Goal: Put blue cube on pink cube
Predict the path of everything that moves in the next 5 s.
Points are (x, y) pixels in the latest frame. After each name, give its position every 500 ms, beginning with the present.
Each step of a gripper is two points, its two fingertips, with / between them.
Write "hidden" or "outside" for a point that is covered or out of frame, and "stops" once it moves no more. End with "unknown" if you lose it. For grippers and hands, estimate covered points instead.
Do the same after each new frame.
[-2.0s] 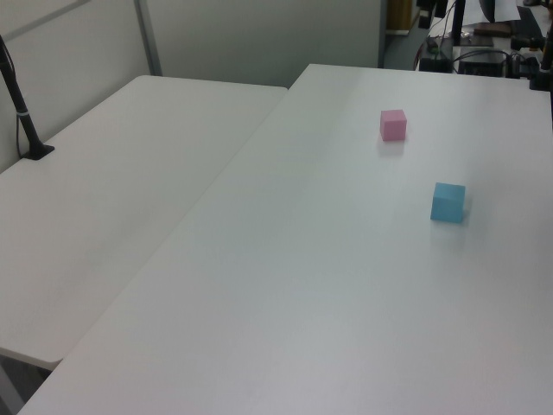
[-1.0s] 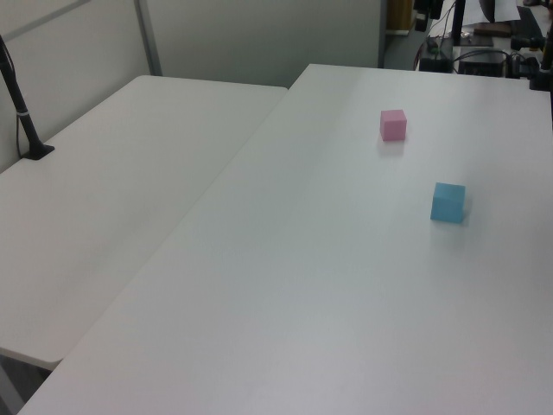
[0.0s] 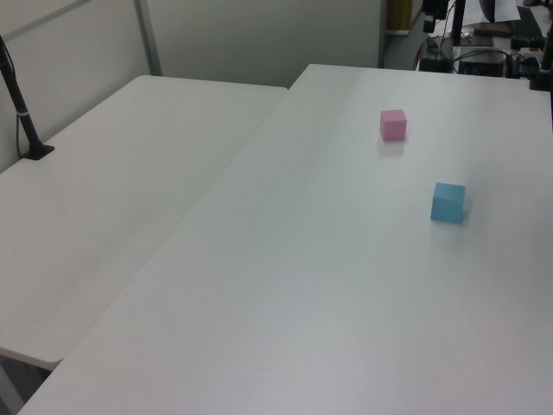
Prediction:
blue cube: (448, 202) (448, 202) (448, 202) (448, 202) (448, 202) (448, 202) (448, 202) (448, 202) (448, 202) (445, 185) (438, 124)
gripper: (440, 20)/(429, 33) (440, 24)/(428, 37) (440, 24)/(428, 37) (441, 35)/(435, 48) (446, 76)/(442, 90) (450, 121)/(449, 136) (443, 157)/(442, 174) (442, 175)/(441, 194) (446, 188)/(446, 206) (443, 188)/(443, 199) (438, 117)/(437, 126)

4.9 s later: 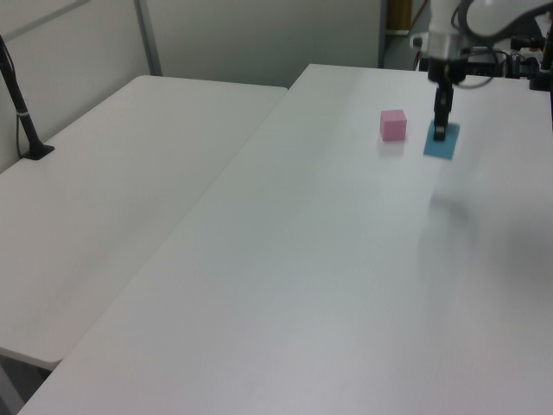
blue cube: (442, 140) (429, 81) (412, 89) (405, 97) (401, 100) (397, 103) stops
gripper: (440, 134)/(439, 143) (427, 74)/(428, 83) (409, 82)/(412, 91) (403, 90)/(405, 99) (398, 93)/(399, 102) (395, 95)/(396, 104) (391, 91)/(390, 105) (389, 85)/(387, 101) (416, 42)/(407, 55) (462, 3)/(446, 13) (436, 9)/(422, 19)

